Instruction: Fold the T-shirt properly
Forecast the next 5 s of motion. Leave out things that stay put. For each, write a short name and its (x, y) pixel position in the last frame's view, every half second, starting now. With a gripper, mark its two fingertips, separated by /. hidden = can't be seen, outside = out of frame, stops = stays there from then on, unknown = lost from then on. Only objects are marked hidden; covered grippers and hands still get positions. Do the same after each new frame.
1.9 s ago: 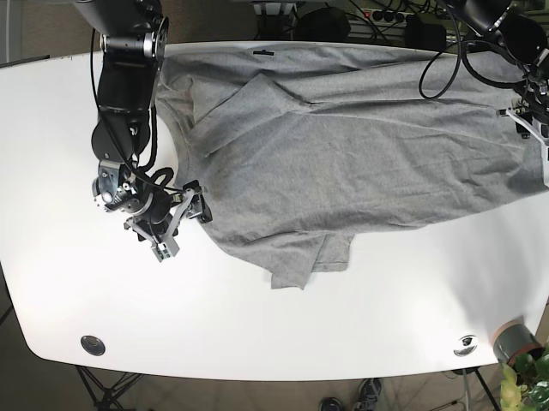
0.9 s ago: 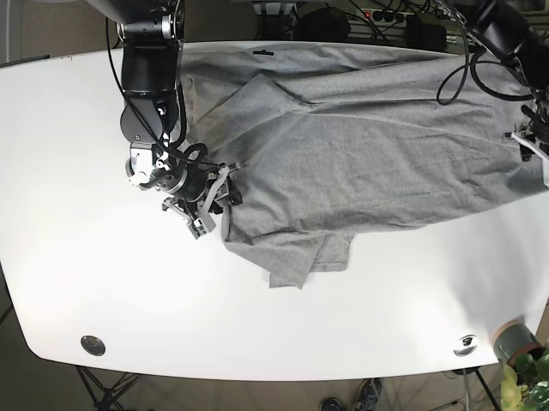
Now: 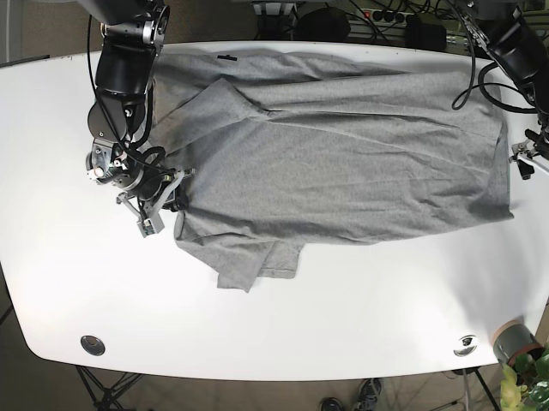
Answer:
grey T-shirt: (316, 155) (307, 154) (305, 154) (302, 154) (300, 178) (297, 208) (288, 298) (293, 362) (291, 330) (299, 256) (305, 205)
robot's left gripper: outside/(525, 179) (523, 202)/(496, 207) (509, 198)/(483, 204) (485, 208)/(457, 211) (469, 209)/(468, 209) (482, 267)/(480, 267) (497, 371)/(496, 371) outside (521, 367)/(519, 367) (500, 228)/(498, 227) (504, 157)/(502, 157)
robot's right gripper: (183, 205)/(180, 206) (172, 194)/(169, 195) (168, 191)/(165, 192) (169, 191)/(166, 192) (169, 192)/(166, 192) (150, 243)/(147, 244) (99, 351)/(96, 352) outside (72, 352)/(68, 353) (97, 221)/(94, 222) (121, 145)/(118, 145)

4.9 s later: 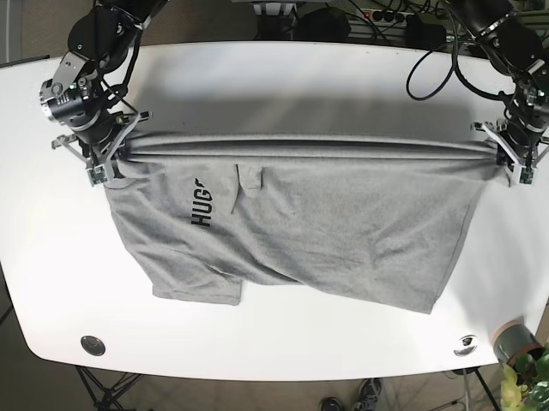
grey T-shirt: (305, 211) (305, 185) (307, 167) (308, 161) stops
robot's left gripper: (505, 165)/(504, 165) (512, 136)/(510, 136) (511, 103)/(508, 103) (516, 125)/(492, 120) (509, 174)/(483, 168) (499, 203)/(474, 197) (494, 195)/(469, 190) (495, 200)/(471, 195) (494, 209)/(470, 202) (510, 236)/(486, 240) (491, 248)/(461, 257)
robot's right gripper: (116, 156)/(113, 157) (127, 113)/(124, 114) (132, 99)/(120, 102) (133, 105)/(102, 109) (135, 139)/(106, 146) (124, 205)/(95, 210) (146, 205)/(120, 208) (150, 201)/(124, 203) (153, 203)/(128, 205) (169, 197)/(160, 199) (163, 197)/(161, 197)

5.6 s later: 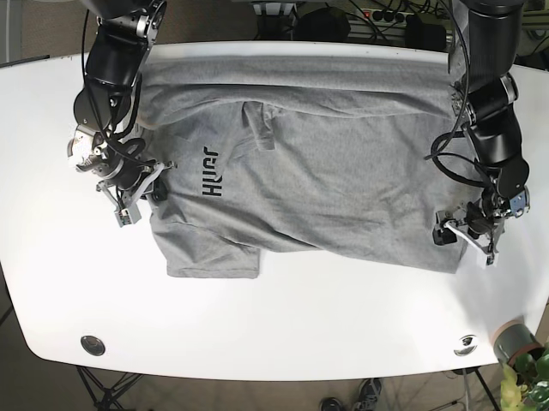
grey T-shirt: (305, 159) (306, 174) (307, 189) (296, 256) (281, 358) (278, 352) (284, 275) (292, 239) (297, 220) (295, 206) (295, 203)
robot's left gripper: (466, 237)/(438, 240) (440, 235)/(439, 235) (455, 249)/(454, 249) (467, 349)/(466, 349) outside (498, 381)/(497, 380) (480, 266)/(478, 266) (484, 201)/(483, 201) (487, 167)/(486, 167) (500, 159)/(475, 154) (523, 172)/(495, 170)
robot's right gripper: (161, 197)/(159, 197) (160, 198)/(158, 199) (152, 229)/(150, 230) (122, 323)/(120, 323) outside (80, 386)/(78, 387) (105, 247)/(103, 247) (125, 191)/(122, 192) (138, 146)/(135, 147) (139, 118)/(137, 119) (146, 114)/(117, 123)

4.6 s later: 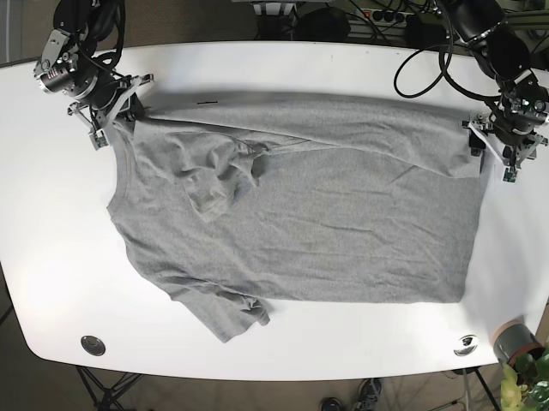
grey T-shirt: (295, 203) (295, 203) (295, 203) (295, 203) (295, 203) (293, 205) (293, 205) (293, 205) (293, 205) (293, 205) (298, 192)
robot's left gripper: (506, 160)/(479, 155) (512, 166)/(484, 163) (464, 173)/(445, 167) (469, 154)/(451, 149) (470, 153)/(451, 148) (470, 153)/(452, 149) (479, 158)/(461, 155) (487, 172)/(469, 170) (488, 169)/(470, 167) (488, 157)/(470, 155) (479, 148)/(477, 148)
robot's right gripper: (139, 116)/(137, 117) (146, 118)/(117, 127) (149, 154)/(119, 163) (189, 185)/(162, 196) (184, 184)/(178, 186) (157, 204)/(155, 204) (162, 203)/(138, 208) (127, 148)/(101, 151) (130, 130)/(106, 130) (127, 132)/(113, 132) (123, 131)/(120, 131)

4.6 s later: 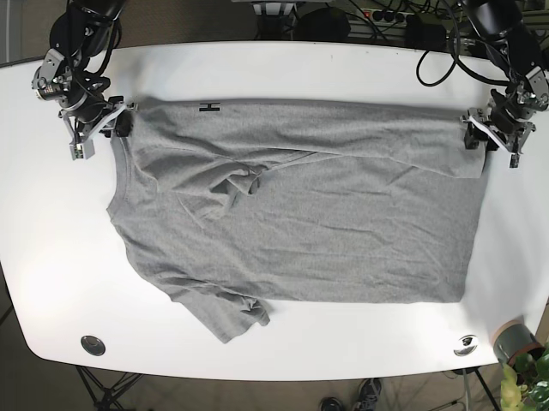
grey T-shirt: (293, 205) (299, 189) (304, 173) (309, 160) stops
robot's left gripper: (487, 149)/(470, 148) (479, 145)/(477, 145) (492, 109)/(491, 109) (505, 99)/(490, 98) (514, 134)/(496, 132) (509, 142)/(491, 139) (503, 140)/(485, 137) (499, 136)/(480, 134) (497, 131)/(479, 129) stops
robot's right gripper: (125, 131)/(116, 131) (123, 130)/(120, 130) (121, 101)/(118, 102) (123, 91)/(118, 92) (128, 122)/(100, 127) (203, 169)/(177, 184) (211, 176)/(187, 187) (232, 166)/(209, 177) (227, 168)/(225, 169) (222, 190)/(219, 191) (218, 211)/(214, 213)

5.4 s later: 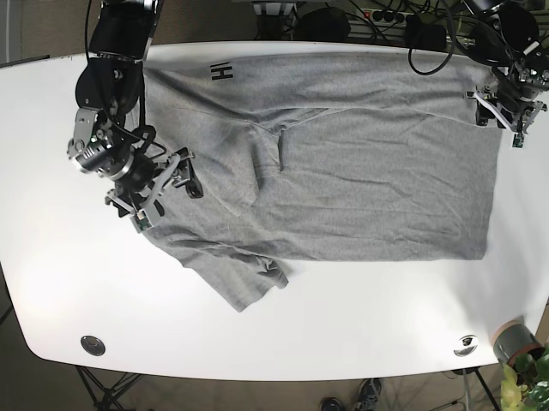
robot's left gripper: (499, 128)/(481, 125) (483, 103)/(464, 101) (488, 98)/(474, 97) (486, 86)/(474, 84) (501, 111)/(479, 109) (517, 152)/(493, 150) (519, 162)/(494, 161) (513, 150)/(489, 148) (512, 152)/(488, 151) (535, 184)/(512, 190) (505, 225)/(485, 231)
robot's right gripper: (199, 193)/(164, 208) (149, 128)/(113, 136) (144, 88)/(110, 93) (131, 80)/(127, 81) (140, 97)/(106, 103) (132, 146)/(97, 151) (142, 206)/(108, 213) (192, 250)/(162, 258) (217, 241)/(188, 247) (204, 241)/(197, 242) (201, 241)/(199, 241)

